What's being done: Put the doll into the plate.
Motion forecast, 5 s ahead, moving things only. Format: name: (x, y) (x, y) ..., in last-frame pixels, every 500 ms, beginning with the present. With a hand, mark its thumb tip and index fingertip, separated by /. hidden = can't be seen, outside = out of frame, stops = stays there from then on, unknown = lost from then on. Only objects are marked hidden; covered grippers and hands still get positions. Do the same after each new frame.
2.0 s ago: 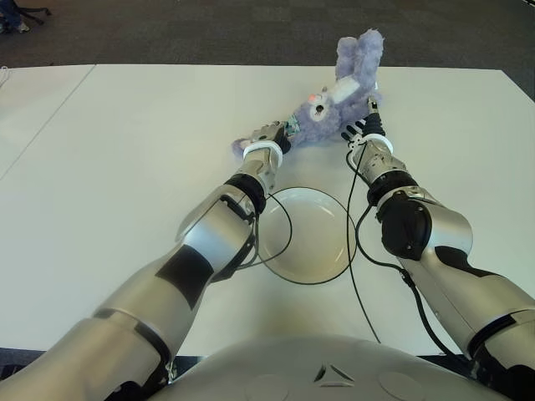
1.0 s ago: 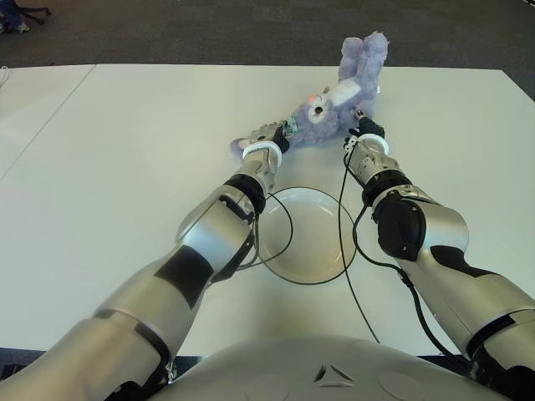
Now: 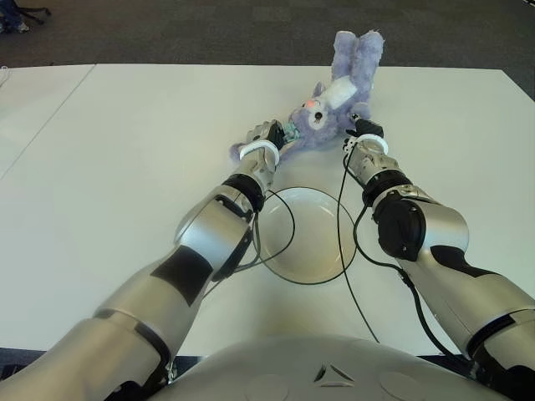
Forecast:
purple plush rabbit doll: (331, 101) (328, 98) (326, 86) (325, 60) (323, 47) (325, 35) (326, 29) (332, 23) (331, 35) (326, 62) (325, 90)
left robot hand: (282, 131)/(275, 122) (285, 124)/(279, 113) (290, 108)/(285, 95) (297, 78)/(294, 63) (298, 66)/(293, 50) (298, 58)/(293, 42) (299, 61)/(297, 46) (287, 83)/(286, 70) (259, 115)/(259, 101) (233, 139)/(229, 116) (224, 148)/(210, 119)
right robot hand: (353, 115)/(358, 114) (356, 104)/(361, 103) (360, 79)/(366, 78) (364, 33)/(373, 31) (363, 9)/(374, 9) (365, 0)/(376, 0) (366, 0)/(379, 0) (378, 0)/(392, 0) (390, 0)/(406, 0) (386, 15)/(406, 0) (375, 47)/(395, 12)

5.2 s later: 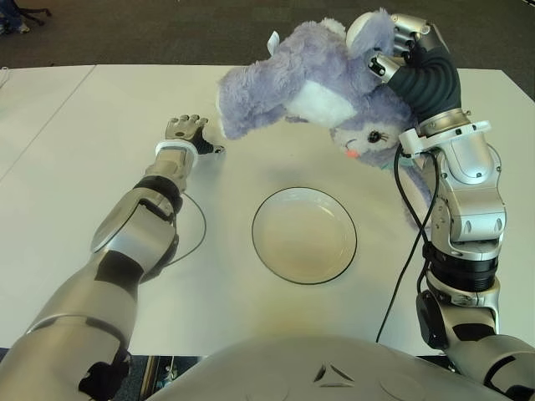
purple plush rabbit doll: (325, 100) (316, 136) (318, 153) (315, 169) (310, 185) (305, 202) (304, 214) (305, 225) (306, 236) (305, 235) (307, 222)
right robot hand: (370, 61)/(390, 20) (346, 106)/(361, 72) (342, 124)/(355, 93) (339, 139)/(350, 106) (336, 156)/(345, 120) (333, 172)/(340, 134) (327, 187)/(334, 150) (319, 202)/(327, 166) (312, 216)/(320, 182) (317, 214)/(311, 168) (325, 191)/(305, 154)

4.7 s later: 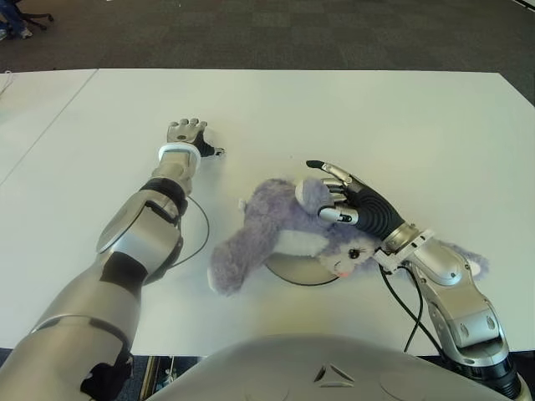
purple plush rabbit doll: (305, 234) (307, 216) (309, 213) (308, 235) stops
left robot hand: (224, 152)/(206, 124) (223, 152)/(204, 122) (223, 151)/(203, 122) (223, 151)/(203, 122) (223, 151)/(203, 122) (223, 151)/(203, 122) (224, 150)/(203, 119) (223, 150)/(202, 121) (222, 151)/(200, 125) (222, 154)/(198, 129) (231, 140)/(208, 120)
right robot hand: (319, 213)/(307, 163) (332, 176)/(308, 140) (365, 119)/(316, 96) (415, 60)/(349, 61) (419, 57)/(352, 63) (451, 8)/(374, 18) (489, 0)/(427, 0) (527, 15)/(500, 14) (513, 59)/(495, 61) (487, 109)/(470, 115) (434, 113)/(427, 114)

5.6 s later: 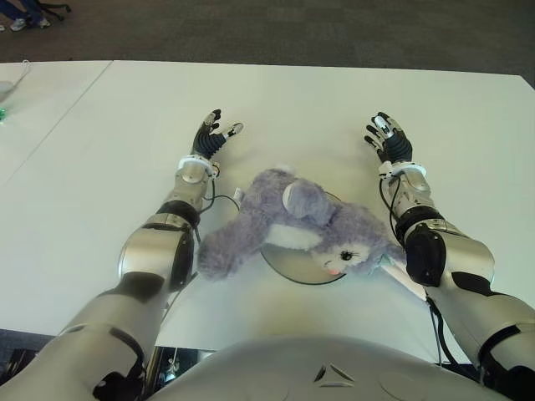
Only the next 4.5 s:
purple plush rabbit doll: (305, 231) (296, 229) (295, 231) (294, 231) (291, 230) (289, 230) (282, 228) (280, 229) stops
white plate with dark rim: (309, 236) (300, 235) (300, 235) (300, 235) (297, 234) (295, 234) (290, 233) (288, 233) stops
left robot hand: (242, 125)/(220, 110) (248, 117)/(231, 108) (239, 119)/(222, 110) (231, 119)/(217, 111) (214, 119)/(202, 110) (208, 120)/(196, 111) (208, 123)/(193, 114) (209, 124)/(194, 115) stops
right robot hand: (374, 118)/(379, 113) (364, 117)/(365, 113) (365, 117)/(363, 114) (372, 118)/(367, 112) (381, 115)/(373, 109) (385, 116)/(375, 109) (374, 118)/(370, 115) (356, 124)/(359, 116) (337, 130)/(349, 118) (321, 136)/(339, 119)

